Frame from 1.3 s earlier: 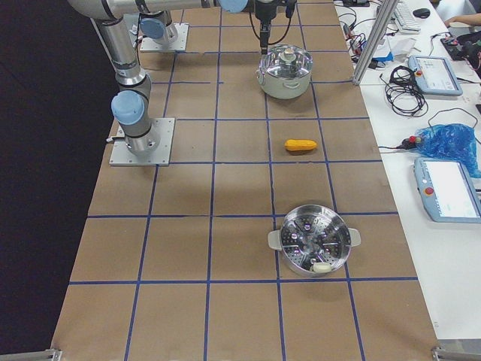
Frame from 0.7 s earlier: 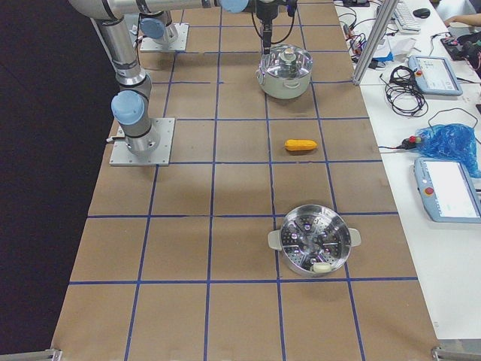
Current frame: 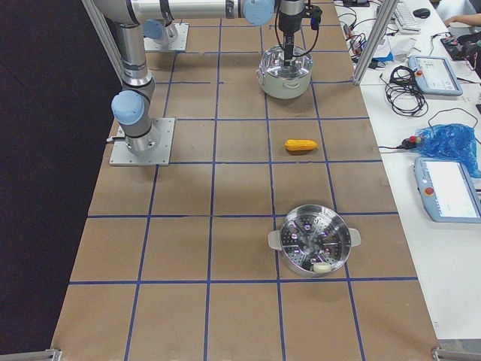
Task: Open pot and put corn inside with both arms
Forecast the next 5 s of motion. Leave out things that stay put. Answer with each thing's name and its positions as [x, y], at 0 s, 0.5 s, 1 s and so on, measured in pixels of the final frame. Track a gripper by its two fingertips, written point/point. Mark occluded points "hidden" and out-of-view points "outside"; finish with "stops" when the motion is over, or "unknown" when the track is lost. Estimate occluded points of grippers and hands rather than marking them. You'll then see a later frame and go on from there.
yellow corn cob: [301, 145] [301, 145] [301, 145] [301, 145] [301, 140] [303, 123] [305, 105] [298, 72] [293, 57] [292, 62] [291, 66]
glass pot lid: [286, 60] [286, 60] [286, 60] [286, 60] [287, 57] [287, 47] [288, 37] [291, 21] [292, 17] [291, 23] [290, 28]
left gripper: outside outside [291, 50]/[290, 42] [292, 52]/[291, 46] [293, 52]/[292, 47] [293, 41]/[292, 36] [294, 30]/[293, 26] [294, 15]/[294, 11] [294, 12]/[293, 8] [293, 18]/[292, 14] [292, 23]/[291, 19]
right gripper: [289, 64]/[288, 56] [296, 101]/[295, 93] [303, 138]/[303, 129] [303, 150]/[303, 142] [301, 146]/[300, 139] [303, 129]/[302, 121] [304, 111]/[304, 104] [297, 77]/[297, 70] [293, 62]/[293, 56] [292, 66]/[292, 60] [291, 70]/[291, 64]

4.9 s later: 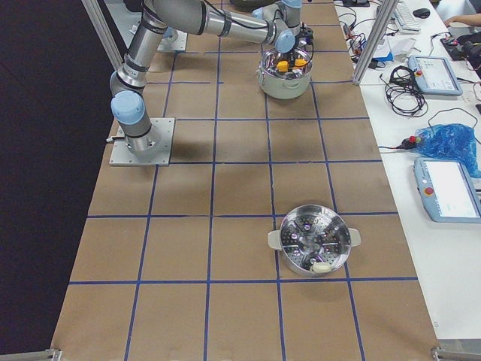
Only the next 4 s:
right gripper: [291, 69]/[291, 63] [291, 72]/[291, 66] [291, 76]/[291, 70] [282, 71]/[282, 64] [270, 62]/[271, 55] [258, 53]/[259, 46] [257, 52]/[257, 45] [258, 51]/[258, 45] [261, 50]/[261, 43]

